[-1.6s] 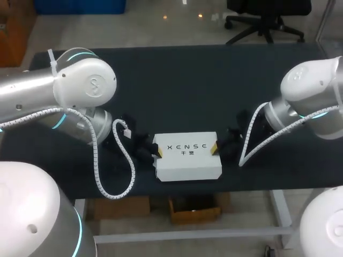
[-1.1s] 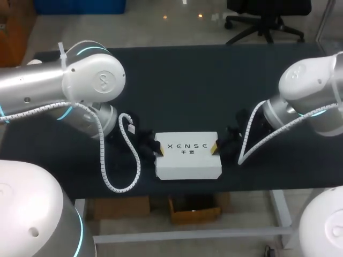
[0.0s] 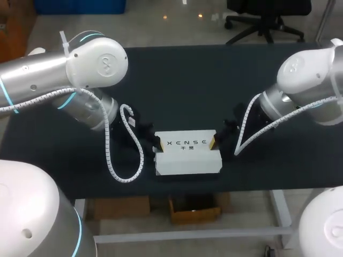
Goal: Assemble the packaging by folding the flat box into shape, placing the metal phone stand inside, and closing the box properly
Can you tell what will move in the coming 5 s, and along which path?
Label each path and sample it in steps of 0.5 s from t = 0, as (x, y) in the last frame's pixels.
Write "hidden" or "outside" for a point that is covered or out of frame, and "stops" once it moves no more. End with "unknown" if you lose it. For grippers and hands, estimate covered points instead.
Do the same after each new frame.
robot's left gripper: (156, 150) (156, 148) (155, 146) (155, 144) (155, 142) (155, 140) (154, 138) (154, 136) (155, 135) (155, 133) (155, 132)
robot's right gripper: (219, 149) (218, 148) (218, 148) (218, 145) (218, 143) (218, 141) (217, 139) (216, 138) (216, 137) (216, 136) (216, 133)

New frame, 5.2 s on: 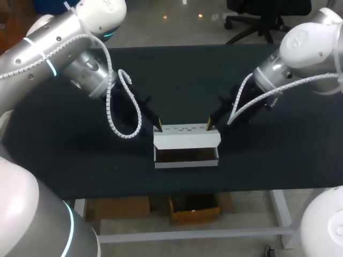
robot's left gripper: (155, 131) (155, 129) (155, 128) (155, 128) (154, 128) (156, 127) (156, 125) (156, 124) (156, 124) (156, 125) (155, 128)

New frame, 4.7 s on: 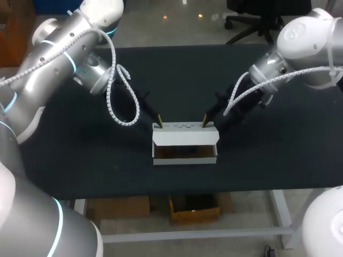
robot's left gripper: (156, 127) (155, 130) (154, 132) (153, 132) (153, 132) (151, 130) (147, 127) (149, 124) (152, 130) (153, 146) (158, 157)

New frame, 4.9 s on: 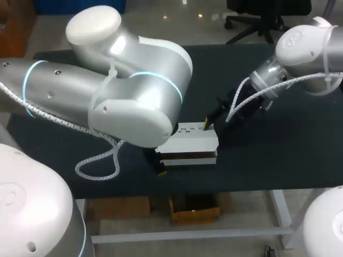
robot's left gripper: (158, 157) (162, 156) (168, 157) (168, 156) (164, 144) (168, 140) (168, 133) stops

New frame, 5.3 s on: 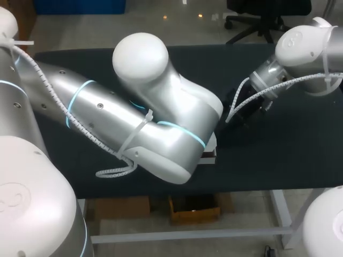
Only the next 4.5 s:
robot's left gripper: (168, 135) (166, 133) (167, 131) (168, 132) (171, 136) (172, 140) (171, 139) (170, 140) stops
robot's right gripper: (213, 133) (212, 134) (212, 133) (213, 133) (213, 133) (213, 132) (213, 133) (213, 133) (217, 133) (221, 133)

